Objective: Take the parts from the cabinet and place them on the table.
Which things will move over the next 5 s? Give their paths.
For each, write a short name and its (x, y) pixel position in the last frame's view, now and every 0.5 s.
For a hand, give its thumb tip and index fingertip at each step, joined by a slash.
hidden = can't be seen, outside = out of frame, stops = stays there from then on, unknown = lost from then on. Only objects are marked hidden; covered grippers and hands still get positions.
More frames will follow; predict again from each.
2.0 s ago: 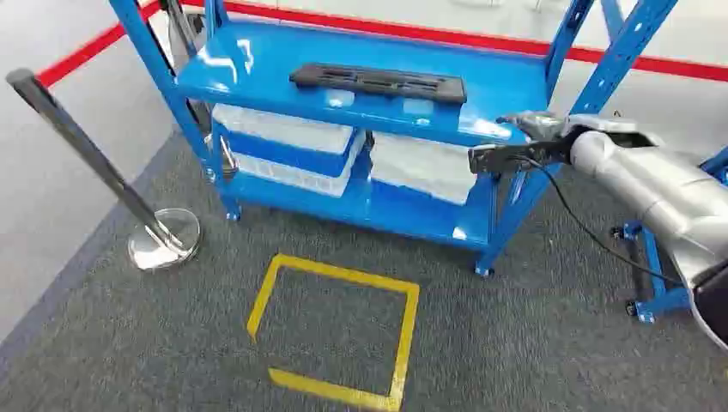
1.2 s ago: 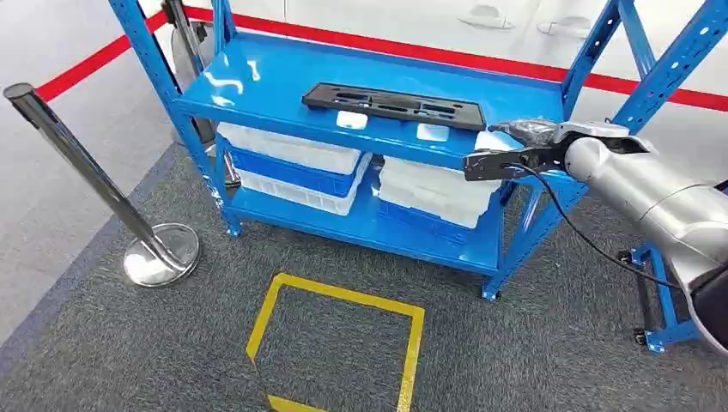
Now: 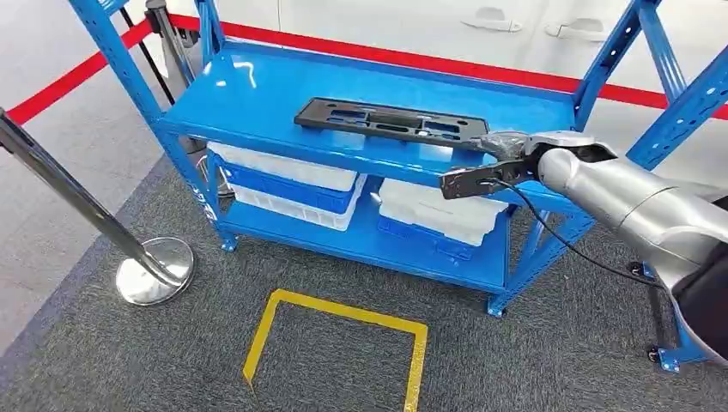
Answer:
black license plate holder: (391, 123) (400, 137) (396, 153) (406, 169) (404, 183) (401, 193) (405, 201) (412, 204) (423, 195) (420, 183) (419, 179)
right robot hand: (482, 158)/(464, 141) (462, 166)/(442, 148) (461, 169)/(441, 151) (457, 172)/(436, 155) (462, 186)/(443, 167) (465, 203)/(445, 183) (462, 216)/(439, 198) (468, 223)/(452, 207) (473, 221)/(461, 204) (471, 209)/(458, 192) (470, 205)/(457, 188)

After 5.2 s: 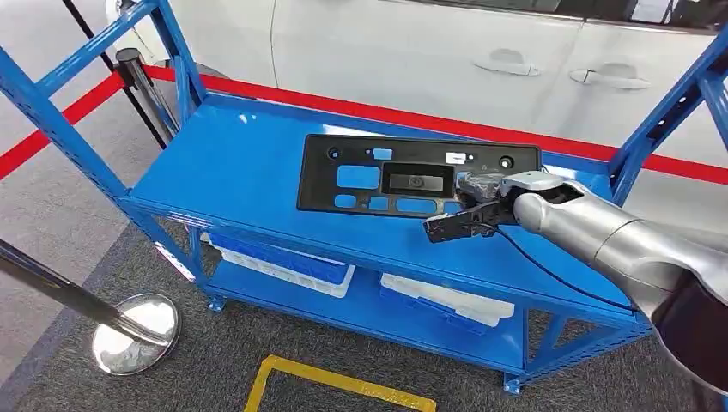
black license plate holder: (419, 179) (416, 102) (424, 35) (433, 26) (442, 22) (452, 22) (457, 31) (441, 42) (399, 57) (348, 73) (334, 84)
right robot hand: (470, 205)/(457, 188) (470, 139)/(458, 118) (485, 81)/(474, 58) (496, 73)/(484, 51) (506, 70)/(493, 48) (513, 71)/(501, 47) (517, 79)/(504, 55) (511, 87)/(498, 65) (485, 97)/(472, 75) (448, 107)/(435, 83) (437, 121)/(424, 98)

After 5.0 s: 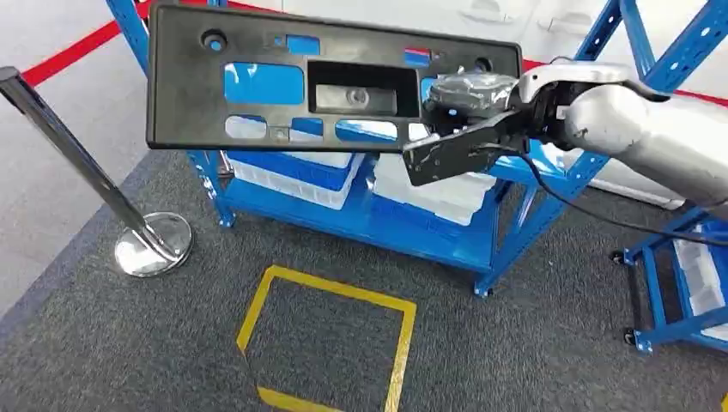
black license plate holder: (334, 84) (338, 98) (341, 112) (355, 116) (357, 131) (365, 128) (369, 132) (367, 131) (363, 135) (362, 127) (397, 107)
right robot hand: (437, 121)/(424, 98) (438, 135)/(425, 113) (439, 150)/(425, 127) (445, 149)/(432, 127) (441, 158)/(429, 137) (447, 155)/(433, 134) (450, 158)/(436, 135) (447, 155)/(433, 132) (446, 157)/(432, 134) (442, 147)/(428, 124) (463, 127)/(450, 104)
standing person's hand: outside outside outside outside outside outside outside outside (30, 22)/(35, 40) (103, 10)/(109, 27) (201, 1)/(207, 11)

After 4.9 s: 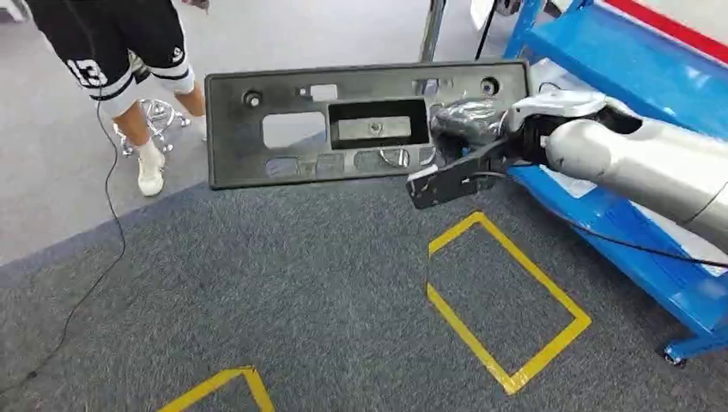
black license plate holder: (371, 123) (500, 43) (578, 14) (609, 7) (589, 15) (555, 13) (550, 1) (548, 2) (529, 2) (512, 1) (503, 1)
right robot hand: (445, 142)/(431, 118) (538, 67)/(524, 44) (617, 31)/(605, 13) (659, 22)/(647, 2) (654, 25)/(641, 3) (625, 19)/(612, 1) (620, 19)/(607, 1) (624, 25)/(611, 3) (615, 20)/(602, 1) (606, 15)/(594, 0) (603, 13)/(590, 0)

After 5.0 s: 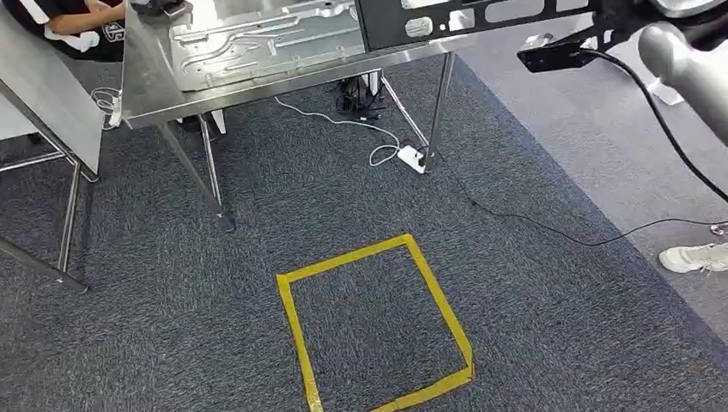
black license plate holder: (503, 1) (498, 1) (494, 1) (489, 1) (498, 1) (500, 1) (497, 1) (492, 1) (465, 7) (432, 15) (419, 18)
right robot hand: (603, 13)/(590, 0) (600, 11)/(588, 0) (597, 9)/(585, 0) (594, 7)/(582, 0) (600, 7)/(589, 0) (600, 9)/(588, 0) (598, 10)/(586, 0) (593, 10)/(580, 0) (560, 15)/(546, 0) (520, 20)/(505, 1) (503, 24)/(488, 2)
seated person's left hand: (110, 7)/(104, 13) (114, 6)/(107, 11) (118, 5)/(111, 10) (122, 3)/(115, 9) (111, 3)/(105, 9) (113, 4)/(106, 10) (116, 8)/(109, 14) (120, 14)/(112, 20) (116, 15)/(108, 22) (110, 15)/(101, 23) (109, 20)/(101, 28)

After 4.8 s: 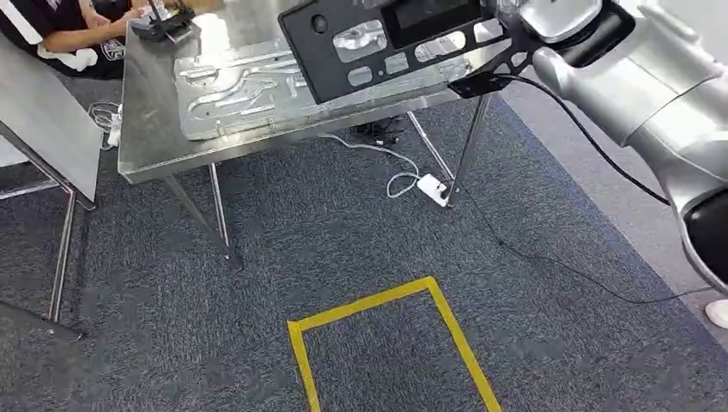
black license plate holder: (423, 17) (413, 18) (425, 19) (428, 19) (431, 18) (431, 22) (431, 24) (437, 18) stops
seated person's right hand: (140, 9)/(150, 9) (141, 7)/(151, 7) (141, 11)/(151, 11) (141, 15)/(151, 15) (140, 19)/(150, 19) (143, 19)/(154, 19) (146, 25)/(156, 26) (144, 30)/(155, 31) (141, 36)/(151, 38) (137, 42)/(146, 45) (133, 47)/(143, 51)
seated person's left hand: (109, 22)/(101, 28) (109, 18)/(101, 26) (110, 23)/(102, 31) (110, 26)/(102, 34) (110, 28)/(101, 36) (108, 28)/(99, 38) (110, 36)/(100, 44) (110, 41)/(99, 49) (106, 46)/(95, 54) (102, 50)/(91, 59) (99, 55)/(87, 64)

